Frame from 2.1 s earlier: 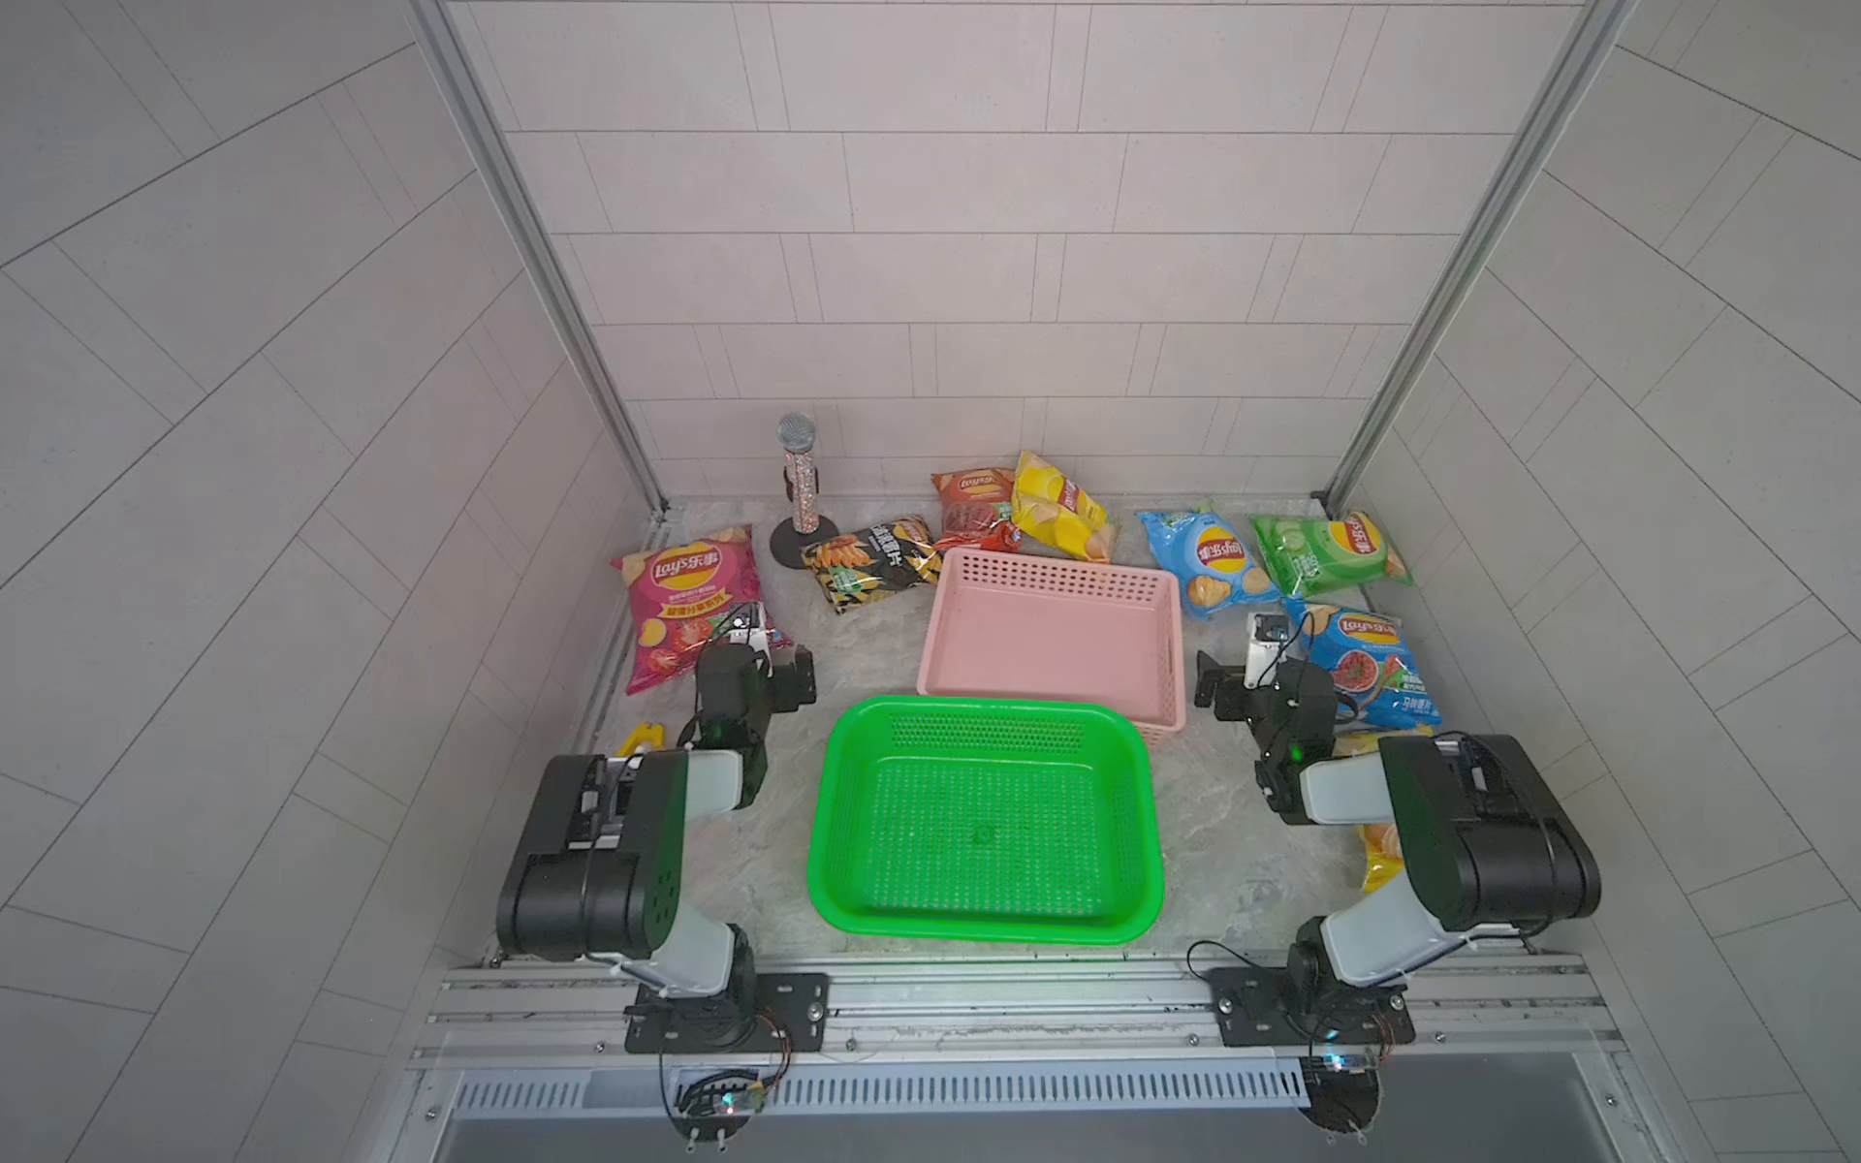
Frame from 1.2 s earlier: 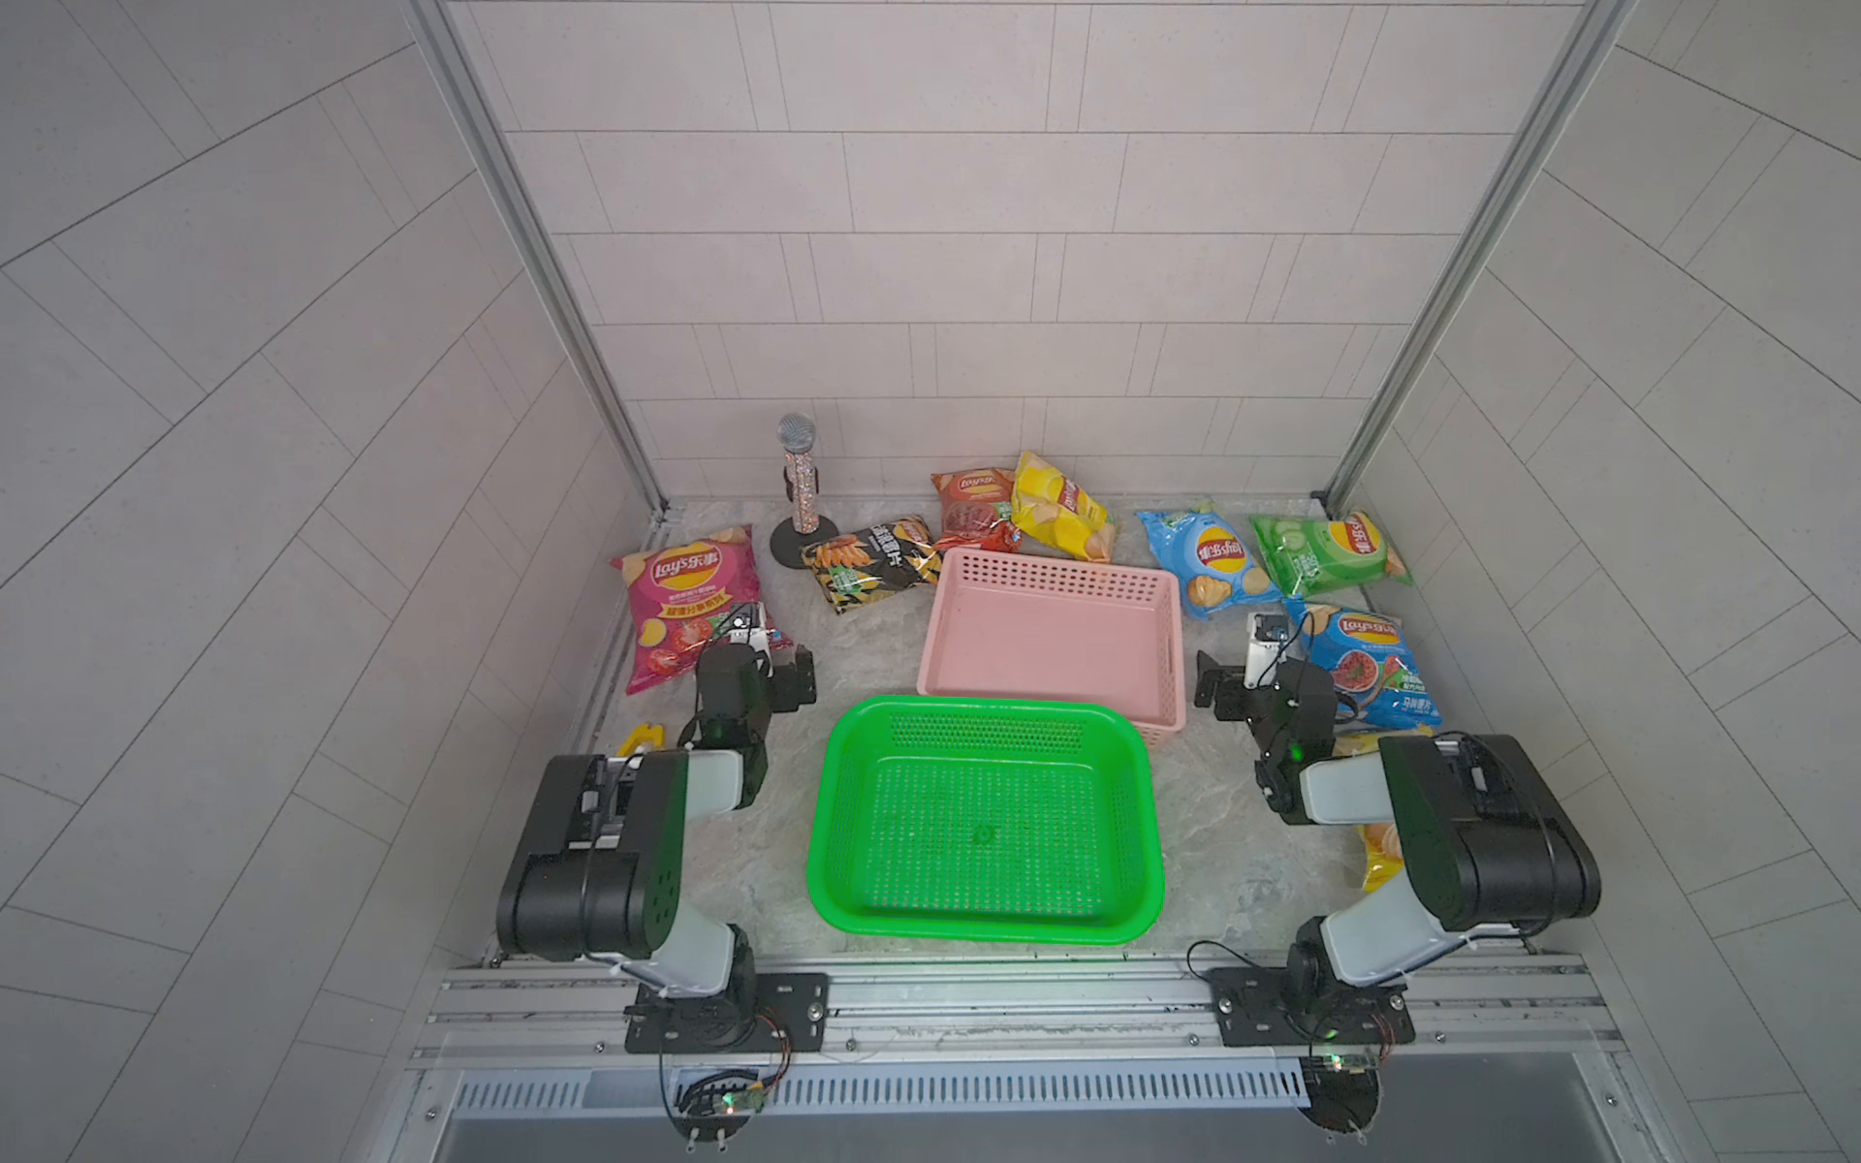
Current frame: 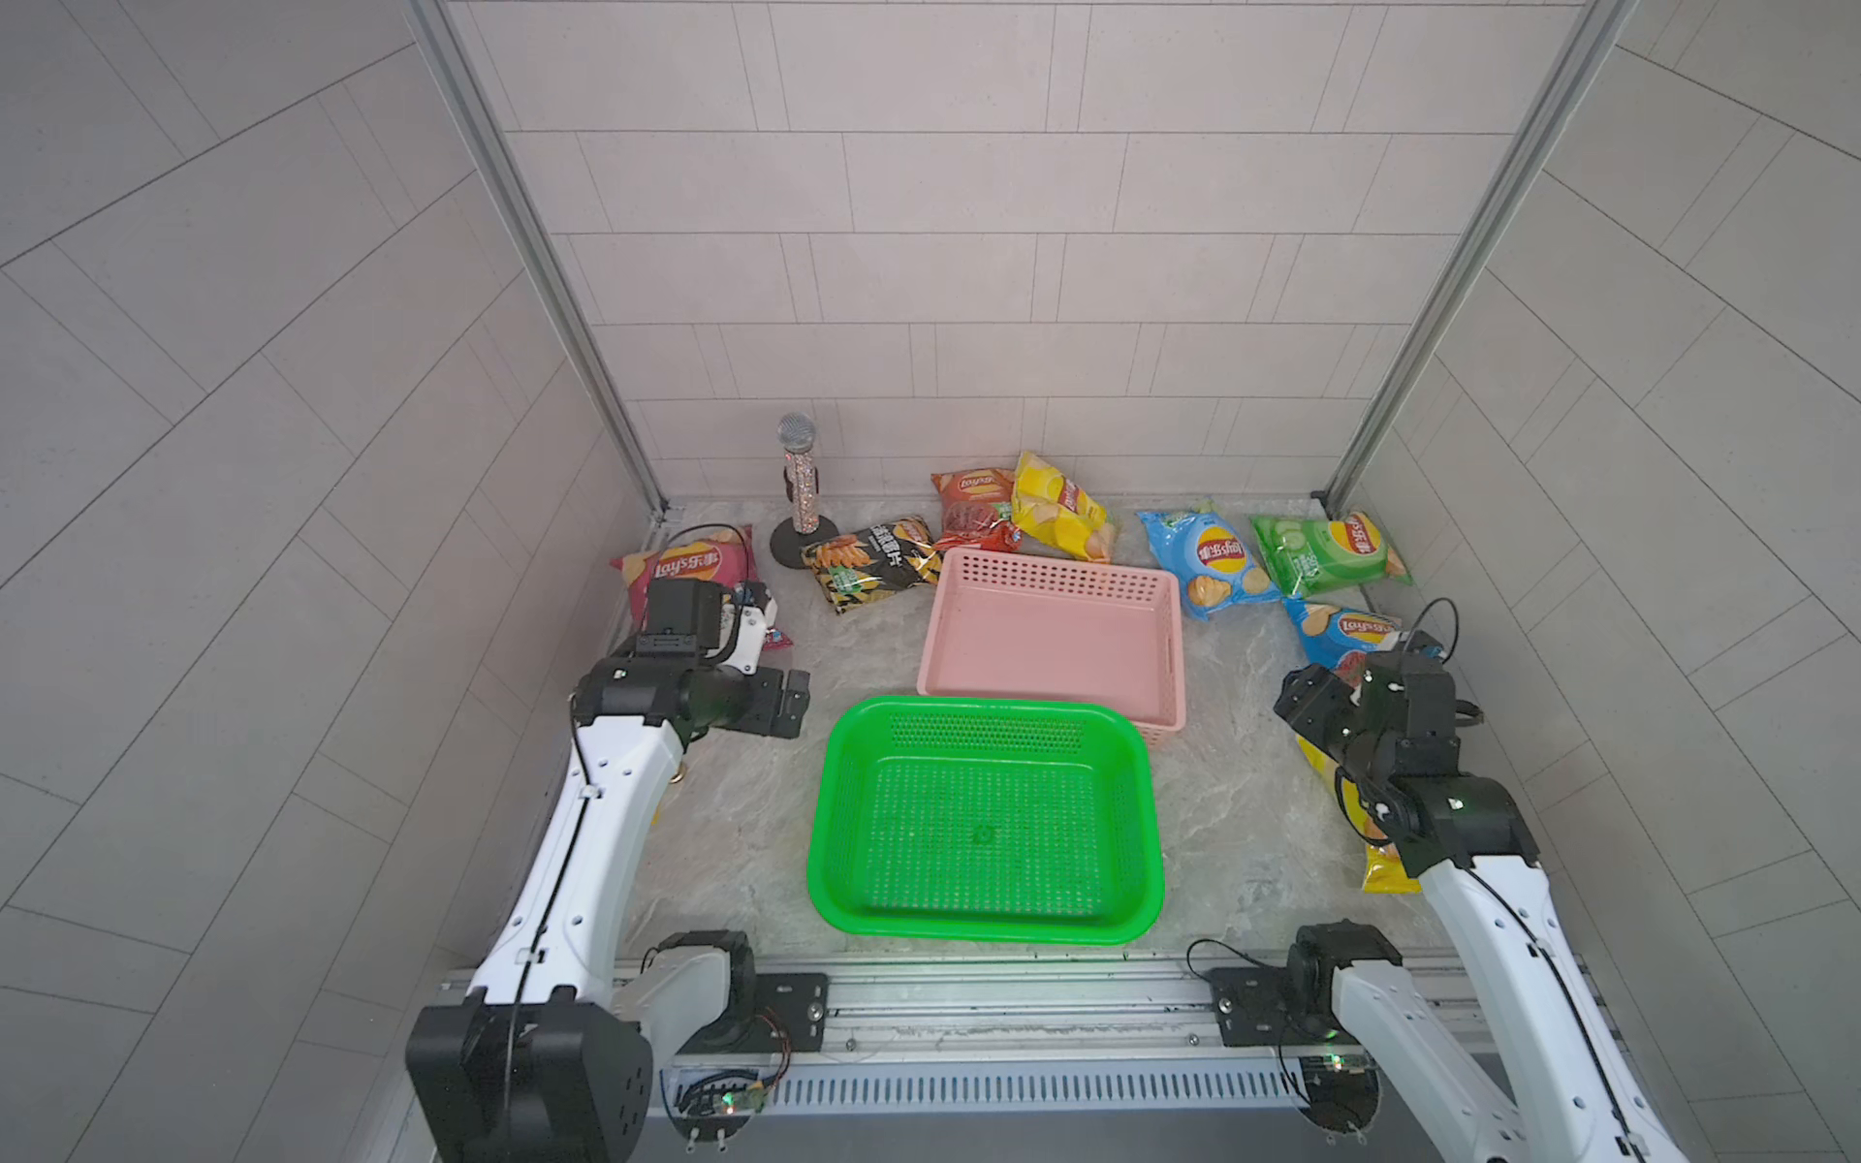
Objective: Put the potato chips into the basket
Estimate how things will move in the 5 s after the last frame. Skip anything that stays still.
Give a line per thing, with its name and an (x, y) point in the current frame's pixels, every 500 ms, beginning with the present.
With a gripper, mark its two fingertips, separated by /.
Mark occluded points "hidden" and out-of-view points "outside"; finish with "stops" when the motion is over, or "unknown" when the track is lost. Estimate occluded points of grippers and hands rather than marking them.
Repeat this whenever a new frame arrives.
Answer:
dark blue chip bag: (1364, 666) (1364, 666) (1364, 666) (1364, 666) (1364, 666) (1364, 666) (1364, 666) (1364, 666) (1358, 666) (1354, 662) (1317, 636)
right gripper: (1276, 712)/(1294, 672) (1149, 796)/(1146, 755) (1141, 818)/(1138, 786) (1154, 817)/(1154, 784) (1198, 789)/(1207, 749) (1242, 762)/(1260, 714) (1308, 724)/(1332, 692) (1311, 695)/(1340, 666) (1317, 689)/(1343, 660) (1319, 666)/(1332, 651) (1291, 624)/(1301, 608)

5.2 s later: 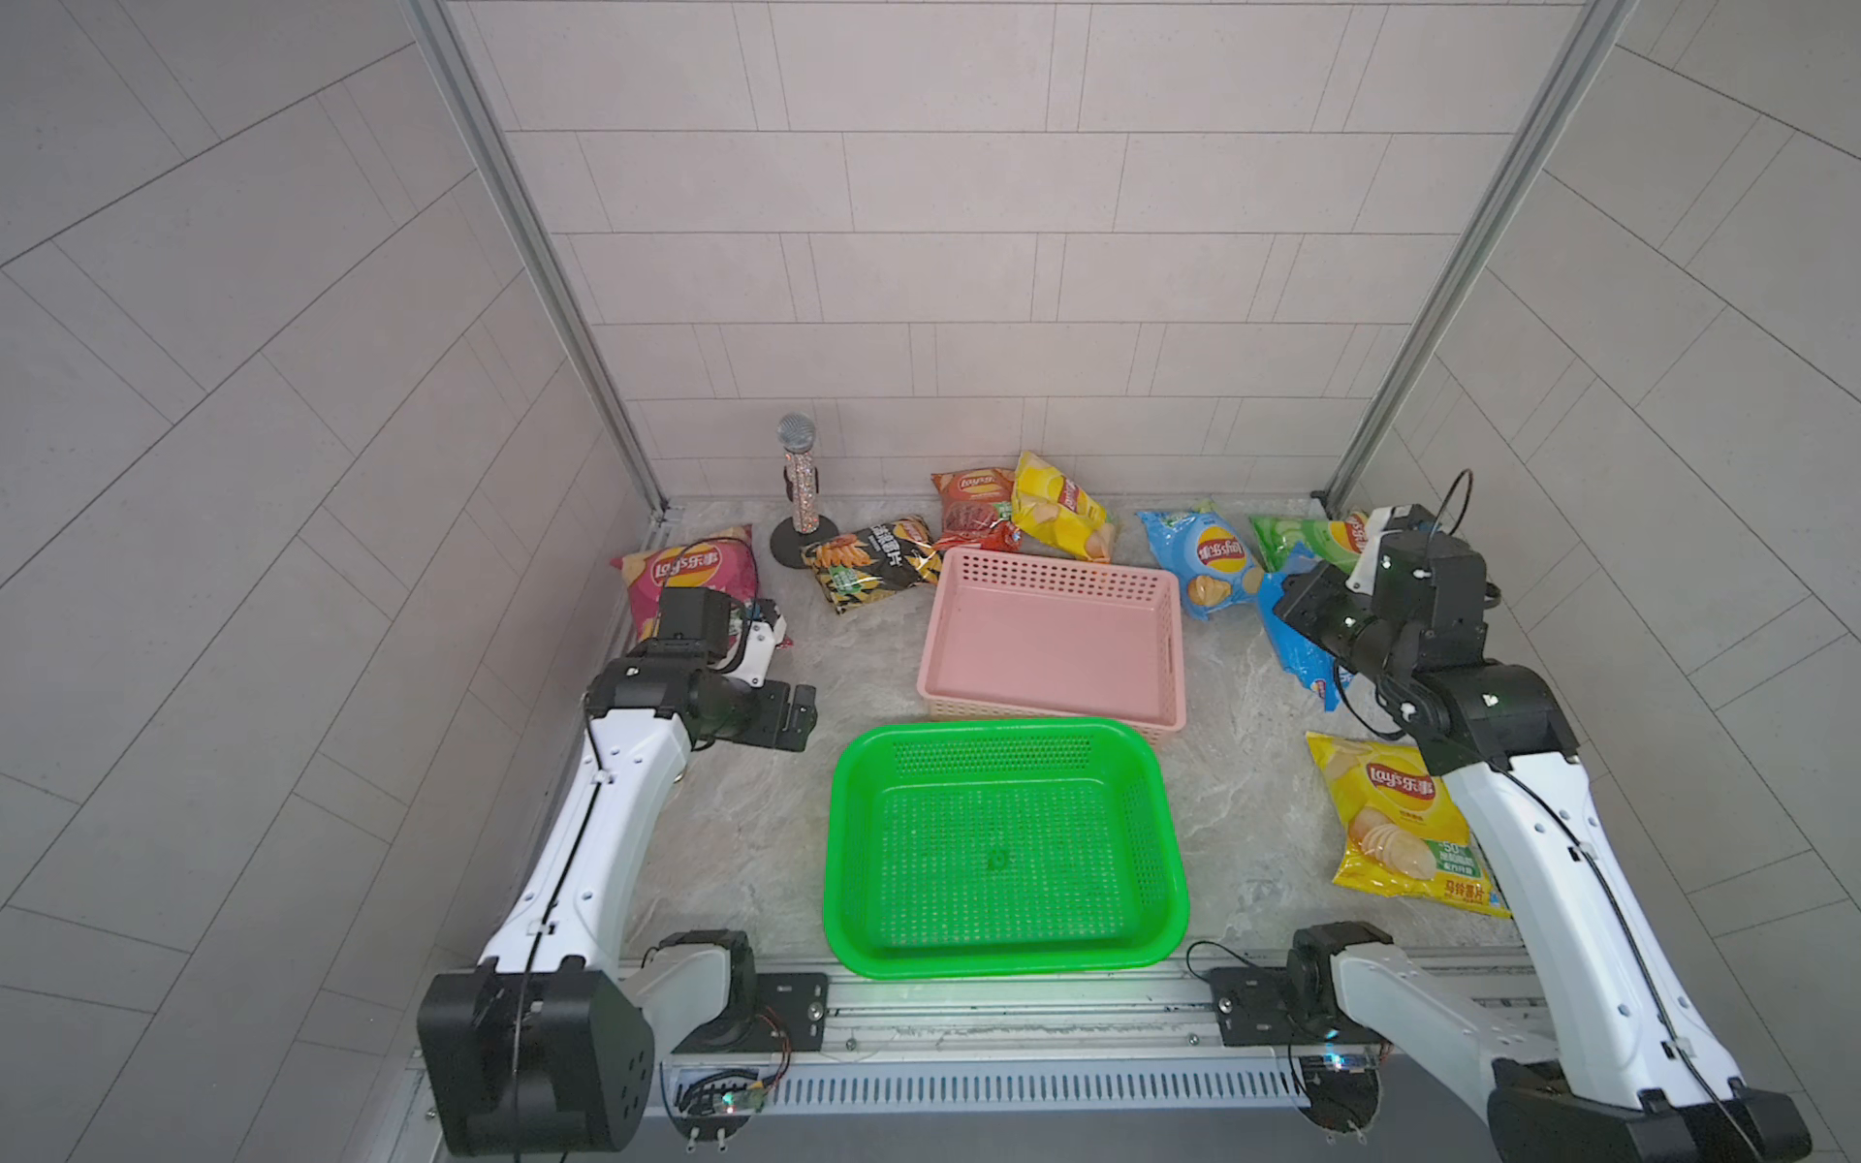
dark blue chip bag: (1303, 625) (1143, 695) (1005, 752) (974, 776) (953, 797) (925, 807) (918, 841) (924, 861) (925, 861) stops
right gripper: (1279, 608)/(1288, 590) (1121, 679)/(1125, 665) (987, 739)/(987, 726) (962, 755)/(963, 740) (934, 770)/(937, 756) (889, 777)/(886, 753) (861, 762)/(839, 727) (926, 747)/(908, 707) (947, 812)/(933, 775) (911, 905)/(890, 875) (949, 885)/(927, 855)

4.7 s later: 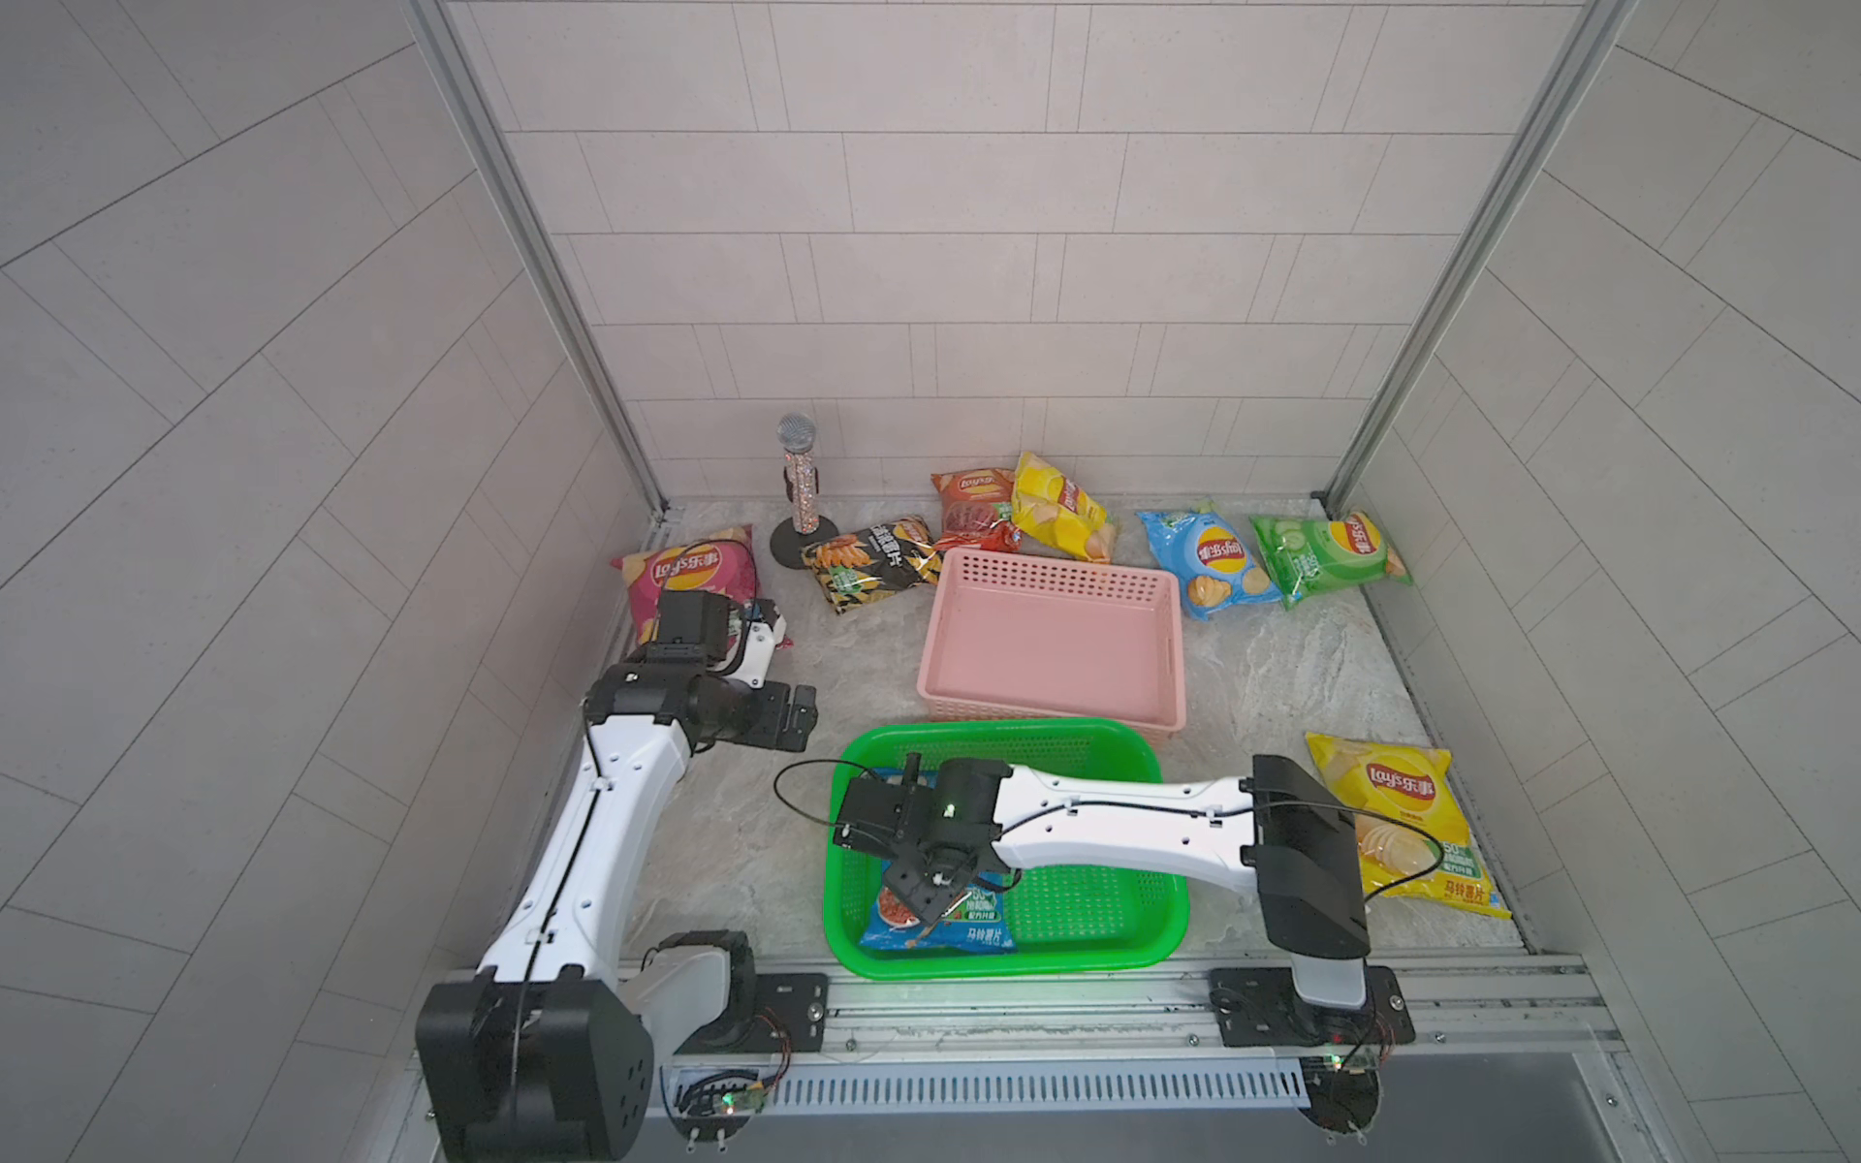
right gripper: (913, 913)/(890, 887) (981, 861)/(960, 828) (1008, 865)/(987, 830) (1029, 842)/(1009, 804) (1063, 814)/(1044, 773) (1246, 734)/(1240, 688) (1273, 752)/(1256, 720) (1299, 771)/(1272, 752) (1323, 766)/(1279, 753) (1326, 750)/(1287, 740) (1321, 762)/(1295, 755)

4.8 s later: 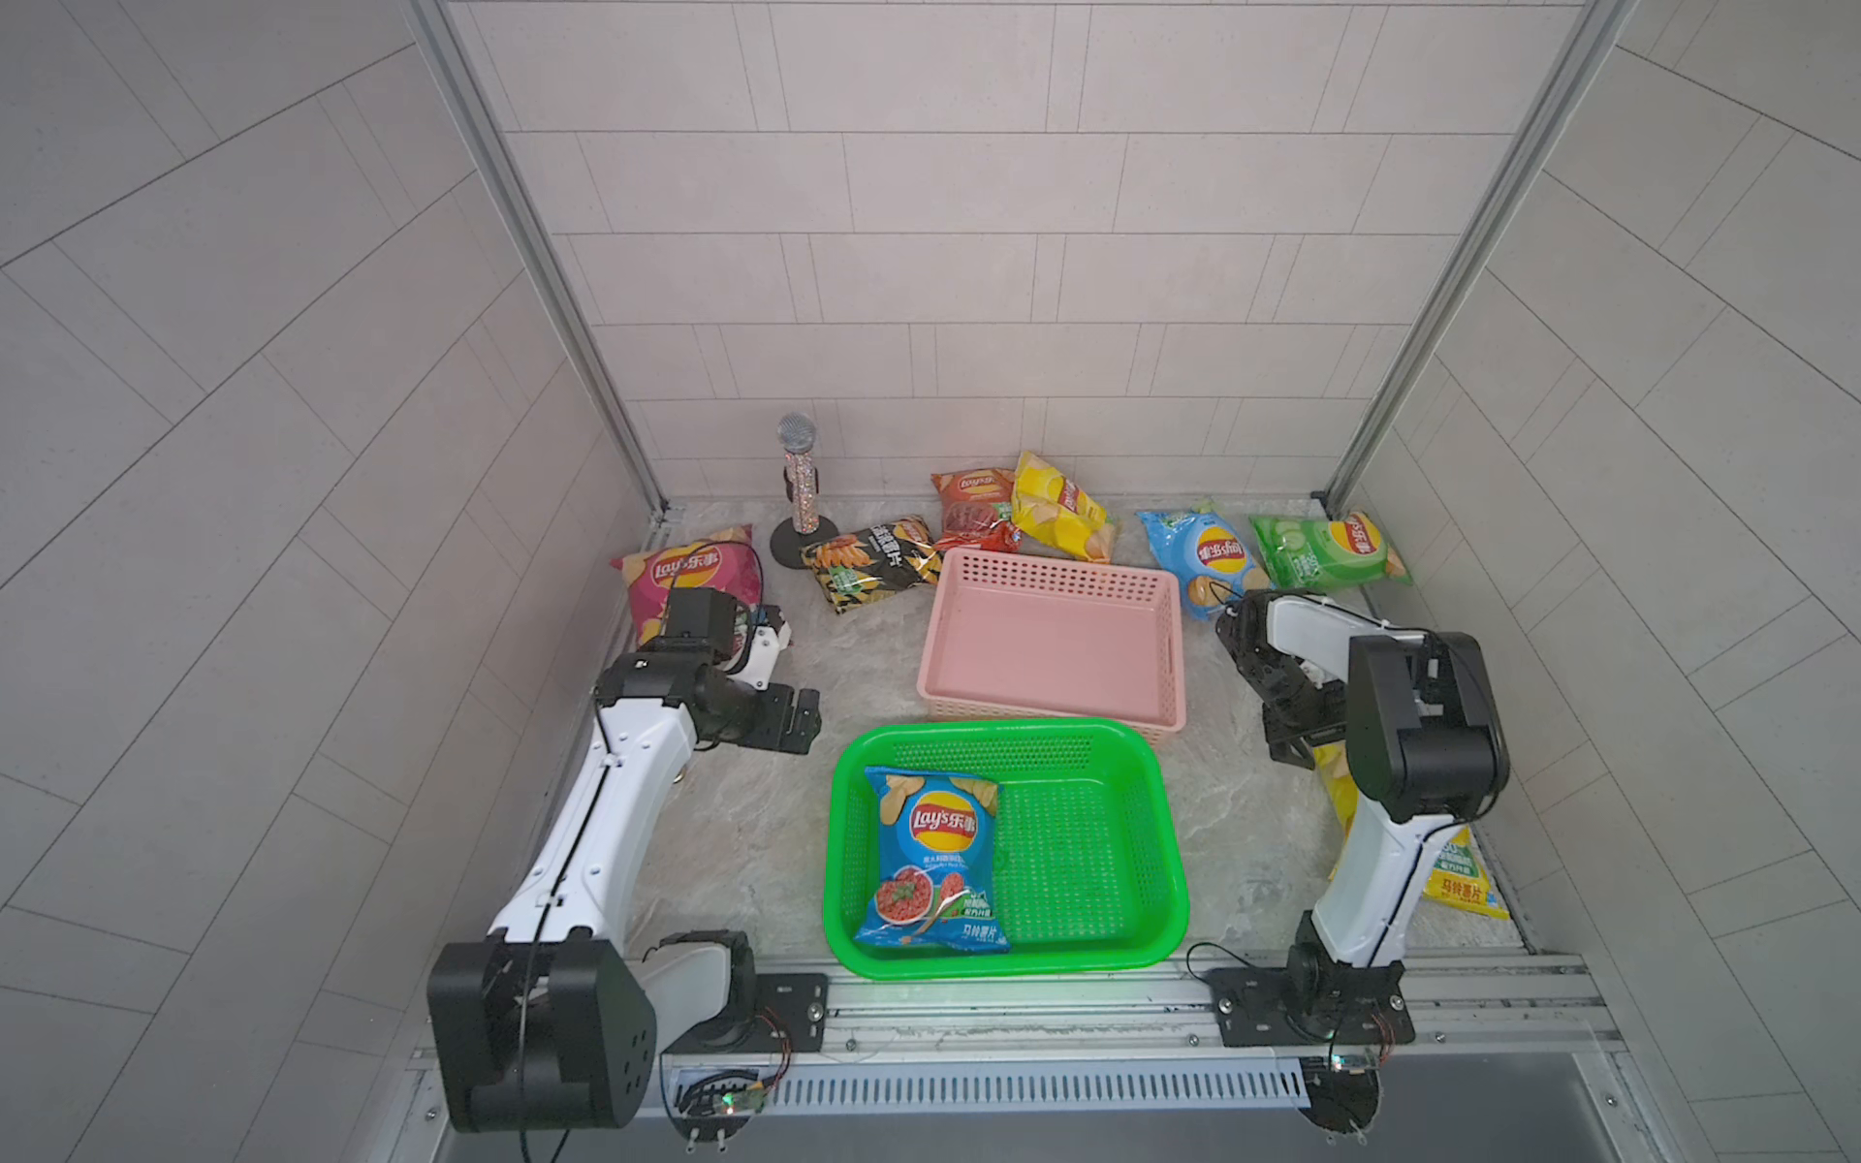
yellow chip bag: (1404, 823) (1402, 805) (1375, 750) (1317, 727) (1183, 798) (1100, 846) (1096, 856) (1094, 857) (1086, 852) stops
right gripper: (1314, 768)/(1285, 759) (1329, 756)/(1306, 750) (1335, 695)/(1317, 692) (1303, 686)/(1288, 677) (1199, 735)/(1181, 703) (1123, 780)/(1102, 736) (1108, 848)/(1083, 808) (1106, 925)/(1081, 890) (1081, 941)/(1058, 908) (1082, 928)/(1059, 894) (1105, 908)/(1082, 875)

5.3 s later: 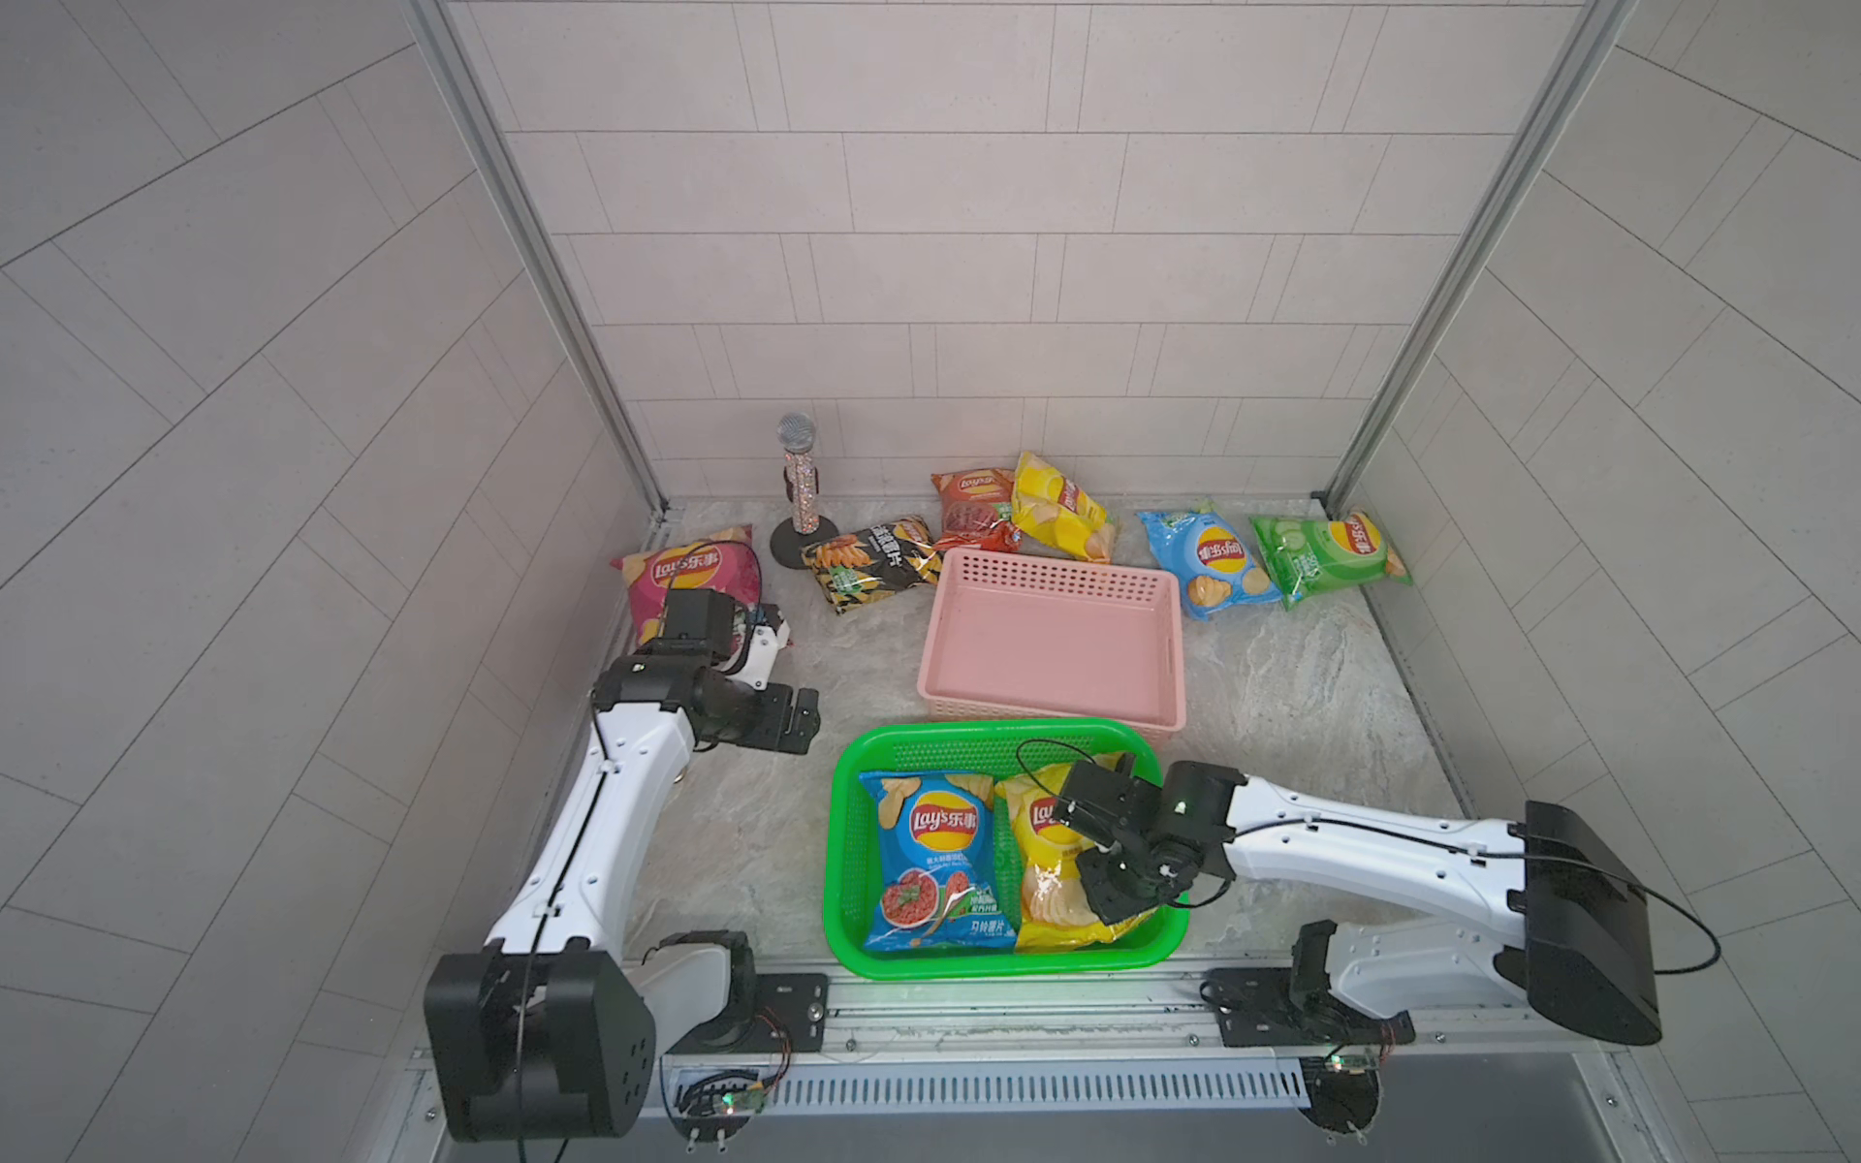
right gripper: (1105, 919)/(1082, 884) (1114, 884)/(1093, 855) (1079, 832)/(1061, 797) (1053, 841)/(1032, 808) (1010, 864)/(987, 832) (939, 907)/(918, 875) (969, 832)/(944, 802) (1182, 674)/(1161, 645) (1247, 637)/(1229, 608) (1246, 623)/(1235, 594) (1243, 609)/(1236, 589)

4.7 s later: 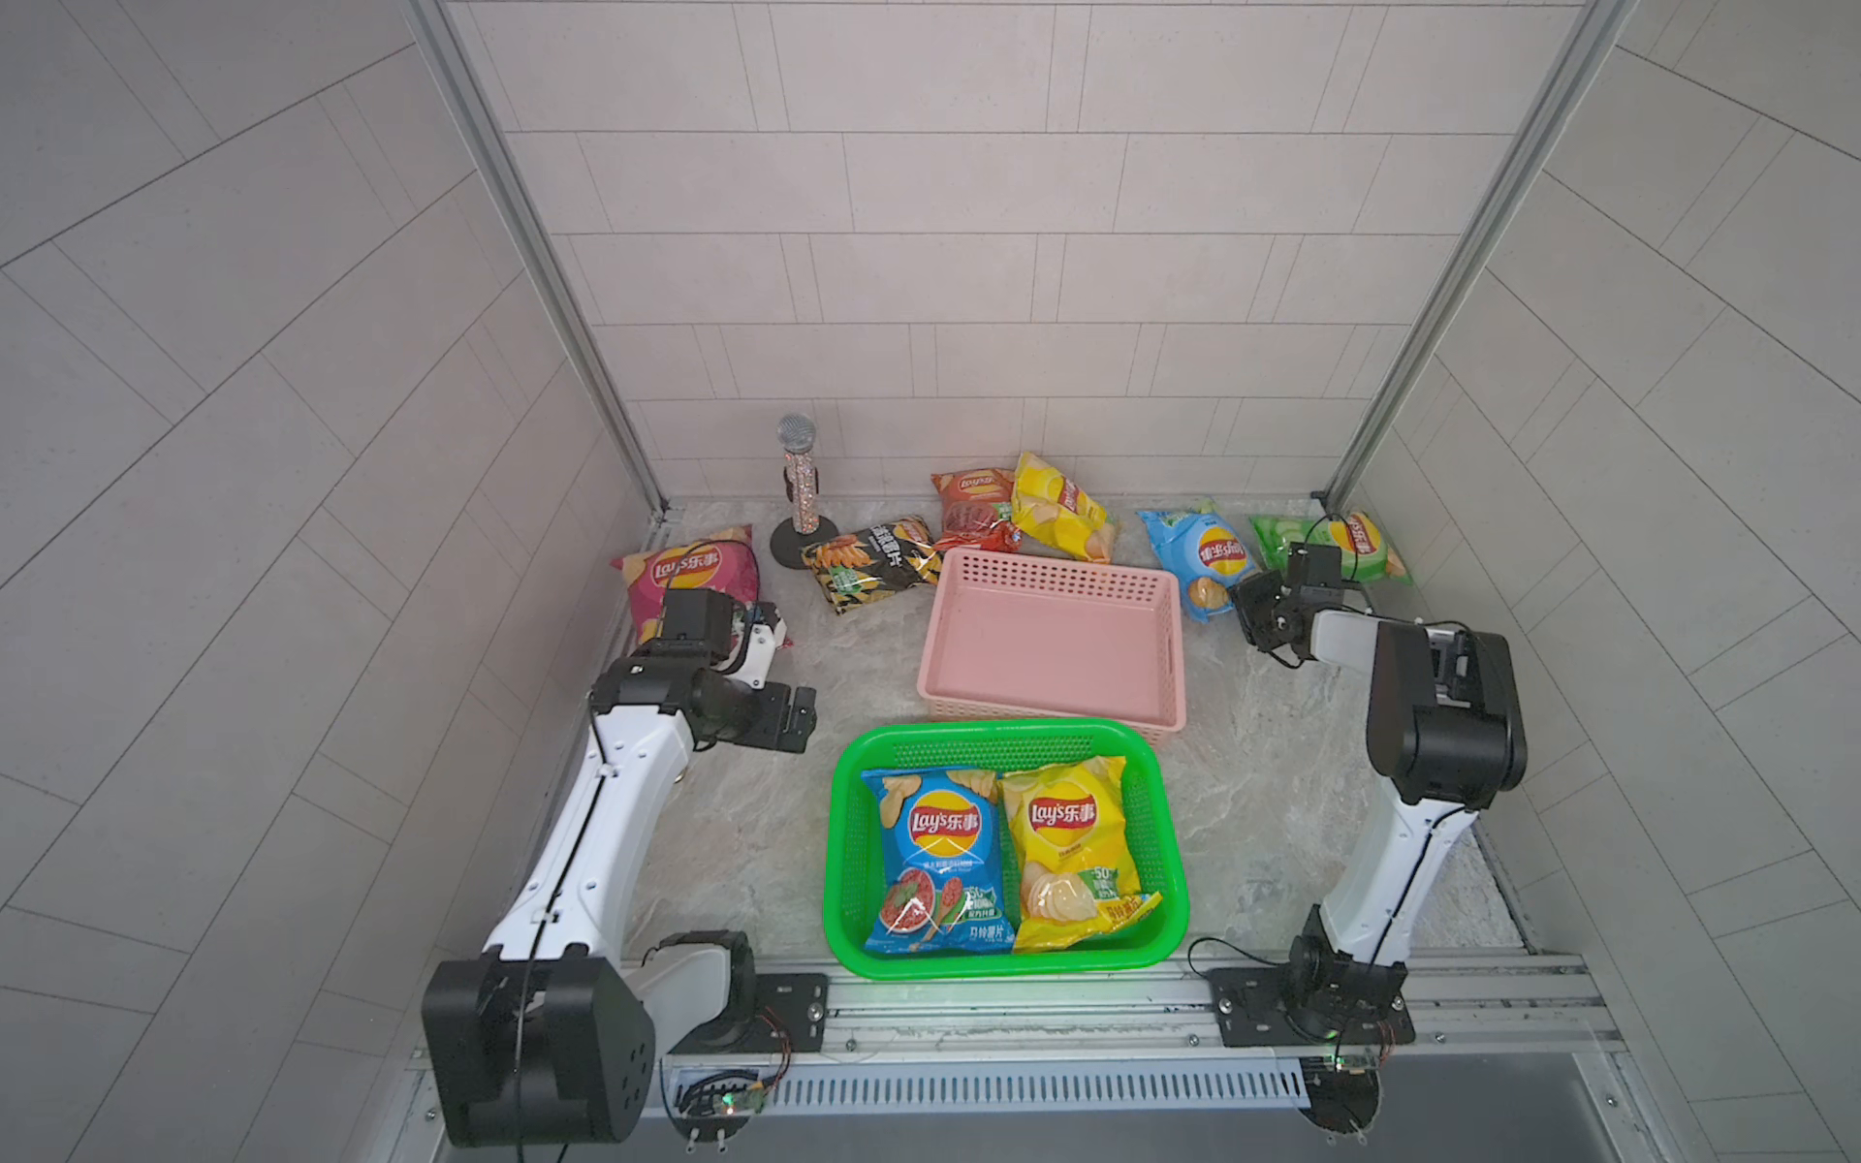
light blue chip bag: (1207, 564) (1207, 564) (1222, 562) (1238, 559) (1199, 556) (1122, 552) (1039, 678) (956, 804) (941, 845) (937, 840) (955, 818)
right gripper: (1244, 616)/(1236, 587) (1242, 605)/(1236, 590) (1251, 583)/(1250, 568) (1261, 561)/(1265, 547) (1232, 552)/(1236, 537) (1178, 552)/(1178, 535) (1086, 658)/(1081, 645) (995, 764)/(985, 754) (965, 799)/(954, 790) (937, 795)/(925, 787) (986, 775)/(965, 752)

